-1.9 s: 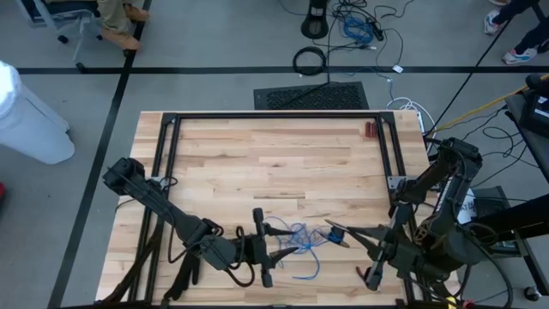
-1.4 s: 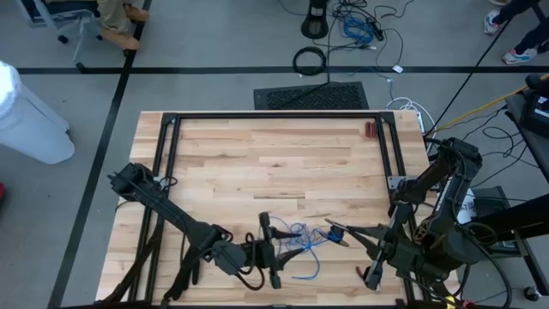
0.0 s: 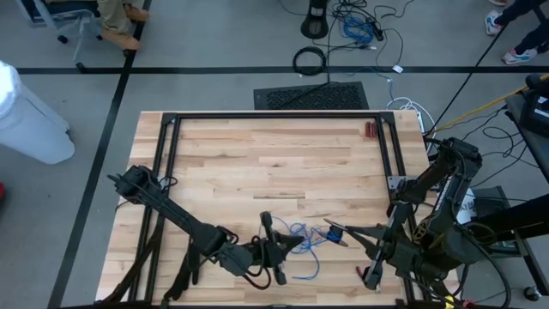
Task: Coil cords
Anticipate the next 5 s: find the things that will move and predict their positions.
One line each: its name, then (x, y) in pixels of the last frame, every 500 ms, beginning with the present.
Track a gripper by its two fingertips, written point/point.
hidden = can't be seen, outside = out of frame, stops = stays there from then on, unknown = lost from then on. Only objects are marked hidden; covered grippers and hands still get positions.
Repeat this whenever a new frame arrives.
black spool wound with blue cord: (335, 234) (318, 227) (298, 219) (294, 205) (296, 204) (292, 215) (291, 227) (302, 237) (313, 246) (317, 249) (314, 253)
thin blue cord: (300, 242) (298, 241) (295, 240) (294, 239) (293, 239) (290, 242) (287, 243) (287, 245) (290, 245) stops
robot's left gripper: (304, 238)/(304, 239) (305, 231)/(305, 232) (307, 227)/(307, 227) (309, 238)/(309, 238) (306, 252)/(306, 252) (290, 251)/(290, 251) (261, 232)/(261, 232) (259, 230)/(259, 230) (270, 235)/(271, 238) (274, 245)/(275, 251) (283, 260)/(284, 266)
robot's right gripper: (344, 227)/(344, 227) (326, 221)/(326, 221) (307, 215)/(307, 215) (305, 202)/(305, 202) (307, 200)/(307, 200) (300, 210)/(300, 210) (299, 222)/(299, 222) (313, 234)/(313, 234) (322, 241)/(322, 241) (325, 242)/(325, 242) (324, 249)/(324, 249)

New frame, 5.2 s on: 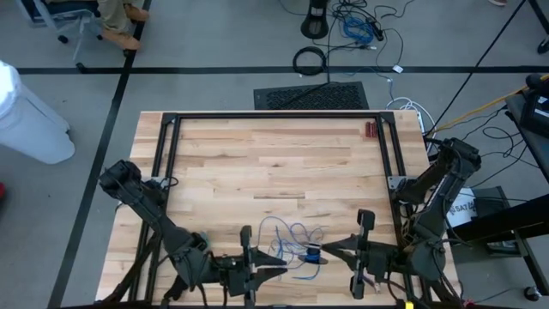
black spool wound with blue cord: (313, 254) (309, 255) (305, 257) (301, 256) (297, 254) (295, 255) (294, 258) (294, 258) (293, 261) (299, 260) (311, 259)
robot's left gripper: (287, 264)/(287, 270) (295, 262)/(296, 268) (298, 256)/(299, 262) (297, 262)/(298, 262) (293, 259)/(293, 259) (287, 265)/(287, 265) (287, 265)/(287, 265) (288, 263)/(288, 264) (287, 265)/(287, 265) (286, 262)/(286, 269) (281, 262)/(282, 270)
robot's right gripper: (322, 247)/(322, 247) (318, 250)/(318, 250) (312, 247)/(312, 247) (311, 250)/(311, 250) (321, 261)/(321, 251) (319, 265)/(319, 253) (306, 257)/(306, 246) (304, 260)/(303, 248) (298, 257)/(298, 254) (302, 251)/(302, 251) (320, 250)/(320, 250)

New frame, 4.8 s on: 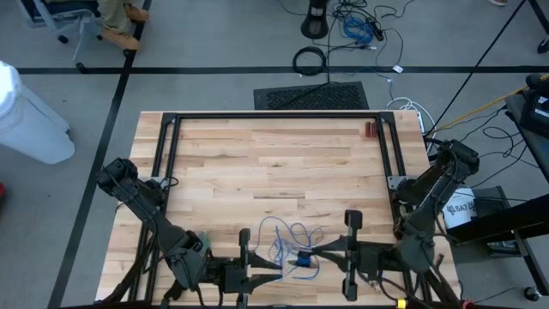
black spool wound with blue cord: (304, 258) (322, 259) (332, 257) (334, 257) (334, 257) (333, 256) (333, 256) (323, 248) (297, 222) (296, 211) (298, 208)
robot's left gripper: (283, 268)/(283, 276) (284, 256)/(285, 264) (298, 255)/(299, 273) (301, 241)/(303, 258) (303, 242)/(304, 259) (304, 249)/(304, 257) (305, 252)/(305, 253) (307, 253)/(307, 253) (310, 246)/(310, 246) (310, 264)/(310, 264) (306, 273)/(306, 273)
robot's right gripper: (312, 251)/(312, 251) (329, 251)/(329, 251) (341, 250)/(341, 250) (342, 249)/(342, 249) (342, 249)/(342, 249) (342, 249)/(342, 249) (341, 248)/(341, 248) (330, 240)/(330, 240) (306, 218)/(306, 218) (307, 204)/(307, 204) (308, 206)/(308, 206)

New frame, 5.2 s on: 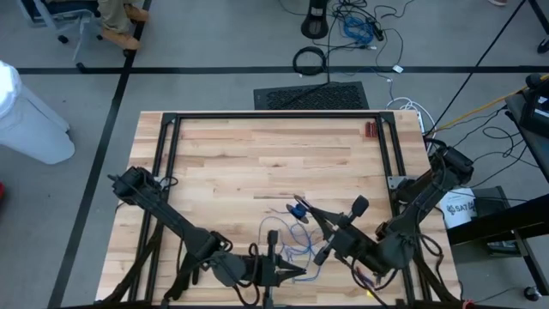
black spool wound with blue cord: (299, 209) (304, 216) (306, 219) (308, 222) (309, 224) (309, 225) (309, 226) (309, 225) (309, 227) (299, 220) (294, 209)
robot's left gripper: (305, 272)/(305, 272) (301, 266)/(301, 278) (287, 260)/(288, 272) (295, 247)/(297, 259) (296, 236)/(300, 247) (294, 231)/(298, 242) (294, 218)/(301, 231) (299, 218)/(305, 232) (302, 223)/(303, 226) (304, 221)/(304, 221) (307, 230)/(307, 230)
robot's right gripper: (310, 208)/(310, 208) (315, 213)/(315, 213) (319, 217)/(319, 217) (319, 219)/(319, 219) (319, 220)/(319, 220) (319, 220)/(319, 220) (320, 221)/(320, 221) (320, 221)/(320, 221) (320, 221)/(320, 221) (311, 220)/(311, 220) (303, 202)/(303, 202)

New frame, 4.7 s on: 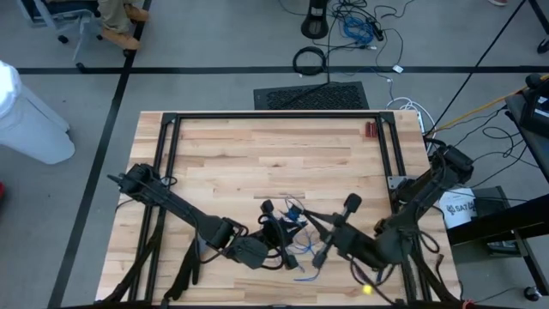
black spool wound with blue cord: (293, 214) (295, 205) (296, 205) (294, 218) (292, 233) (295, 241) (298, 241) (301, 241) (303, 239) stops
thin blue cord: (297, 240) (295, 239) (293, 241) (290, 243) (287, 245) (287, 246) (290, 245) stops
robot's left gripper: (306, 223)/(306, 223) (306, 236)/(306, 237) (297, 244)/(297, 244) (271, 229)/(271, 229) (262, 222)/(262, 222) (267, 227)/(267, 227) (281, 235)/(282, 237) (295, 233)/(296, 235) (296, 233)/(297, 236) (298, 236)/(299, 238) (299, 239)/(300, 242)
robot's right gripper: (303, 211)/(303, 211) (306, 201)/(306, 201) (307, 203)/(307, 203) (309, 209)/(309, 209) (302, 231)/(302, 231) (305, 237)/(305, 237) (308, 236)/(308, 236) (311, 236)/(311, 236) (313, 234)/(313, 234) stops

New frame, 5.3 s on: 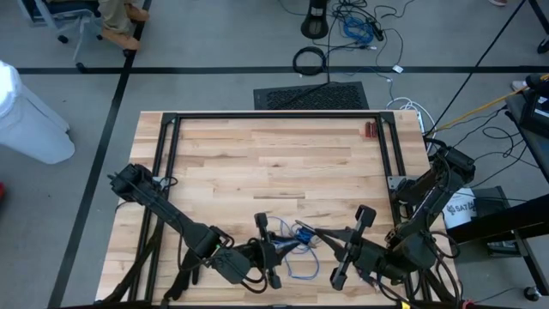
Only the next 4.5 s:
black spool wound with blue cord: (305, 235) (305, 234) (308, 235) (312, 236) (314, 236) (314, 236) (314, 236) (314, 237) (311, 235) (299, 220)
robot's left gripper: (299, 238)/(300, 242) (299, 233)/(301, 243) (301, 232)/(303, 241) (293, 227)/(296, 236) (291, 227)/(294, 236) (293, 230)/(296, 240) (295, 229)/(297, 238) (297, 234)/(297, 235) (300, 224)/(300, 224) (308, 224)/(308, 224)
robot's right gripper: (315, 231)/(315, 231) (315, 230)/(315, 230) (318, 229)/(318, 229) (321, 230)/(321, 230) (324, 232)/(324, 232) (324, 232)/(324, 232) (324, 233)/(324, 233) (324, 233)/(324, 233) (321, 231)/(321, 231) (308, 213)/(308, 213)

